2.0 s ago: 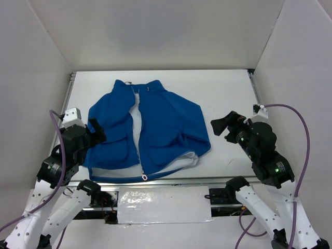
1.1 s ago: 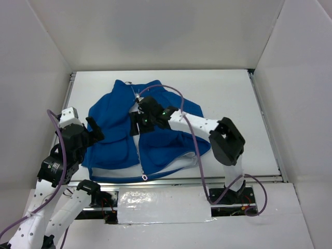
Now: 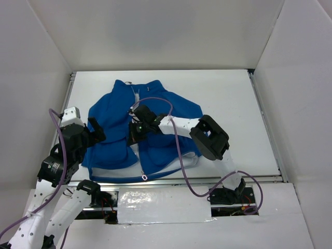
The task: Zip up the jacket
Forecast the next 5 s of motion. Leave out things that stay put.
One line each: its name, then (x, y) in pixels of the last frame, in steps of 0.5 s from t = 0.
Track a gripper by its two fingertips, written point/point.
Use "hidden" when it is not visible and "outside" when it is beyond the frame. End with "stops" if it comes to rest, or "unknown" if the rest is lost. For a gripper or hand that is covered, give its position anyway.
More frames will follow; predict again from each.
left gripper: (91, 118)/(104, 138) (98, 123)/(115, 142) (107, 130)/(127, 145) (113, 135)/(135, 148) (115, 137)/(136, 151) (120, 142)/(134, 152) (128, 150)/(131, 152) (123, 147)/(123, 149) (117, 144)/(117, 146) stops
right gripper: (128, 141)/(129, 145) (128, 139)/(129, 142) (129, 136)/(130, 139) (129, 134)/(130, 137) (129, 132)/(130, 135) (131, 134)/(133, 137) (137, 138)/(139, 145) (144, 141)/(144, 159) (140, 158)/(145, 170) (139, 166)/(144, 175) (142, 170)/(145, 174)

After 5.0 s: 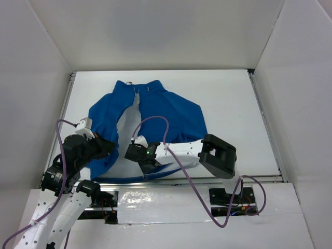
left gripper: (116, 144)/(116, 146) (116, 144)/(116, 146) (119, 145)/(119, 147) (127, 146)/(127, 148) (130, 145)/(130, 147) (133, 148)/(133, 150) (135, 151)/(135, 153) (137, 153)/(137, 155) stops
right gripper: (142, 170)/(145, 174) (143, 172)/(145, 174) (142, 160)/(144, 162) (140, 150)/(142, 153) (139, 151)/(141, 154) (143, 152)/(144, 154) (146, 154)/(147, 156) stops

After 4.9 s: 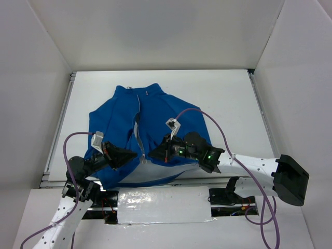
right gripper: (148, 154)/(149, 156) (147, 154)/(148, 156) (147, 153)/(148, 155) (147, 151)/(148, 153) (147, 149)/(148, 151) (146, 149)/(147, 151) (146, 145)/(147, 147) (146, 144)/(147, 146) (145, 144)/(148, 147) (144, 143)/(155, 148) (148, 151)/(163, 156)

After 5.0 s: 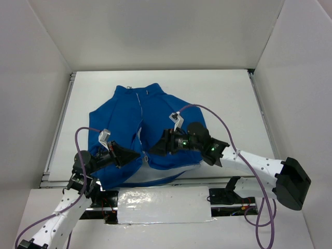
right gripper: (148, 150)/(163, 156) (146, 163)/(163, 167) (142, 162)/(156, 167) (142, 162)/(154, 167) (143, 160)/(153, 164) (144, 160)/(148, 163) (144, 158)/(146, 160) (141, 156)/(143, 158) (139, 142)/(141, 144) (147, 146)/(153, 150) (148, 152)/(156, 158)

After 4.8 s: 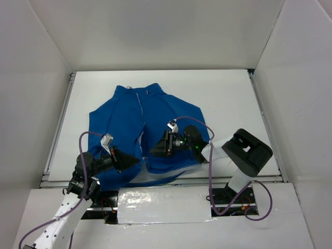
right gripper: (149, 151)/(157, 157) (146, 155)/(153, 161) (144, 153)/(151, 159) (143, 151)/(150, 156) (143, 150)/(150, 154) (144, 151)/(149, 154) (144, 152)/(147, 154) (146, 151)/(148, 153) (148, 150)/(149, 153) (147, 150)/(148, 152) (145, 149)/(146, 151)

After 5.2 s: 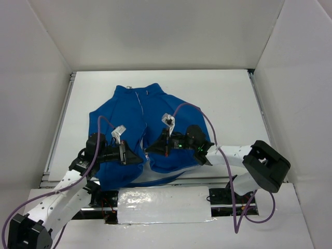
blue jacket: (145, 137) (145, 137) (146, 137) (151, 134) (159, 123) (163, 121) (169, 118) (172, 116) (168, 122) (167, 124) (167, 125)
left gripper: (143, 160)/(143, 162) (145, 161)/(144, 163) (145, 159)/(144, 161) (143, 157)/(142, 159) (143, 152)/(142, 154) (140, 152)/(139, 154) (135, 152)/(135, 154) (133, 153)/(133, 155) (129, 152)/(131, 155) (109, 133)/(126, 145) (74, 116)/(96, 134)
right gripper: (145, 150)/(146, 152) (143, 140)/(144, 142) (137, 125)/(139, 127) (147, 88)/(148, 91) (166, 51)/(167, 53) (172, 49)/(174, 51) (185, 36)/(187, 39) (190, 32)/(192, 35) (189, 41)/(192, 45) (200, 35)/(211, 48) (221, 96)/(236, 116)

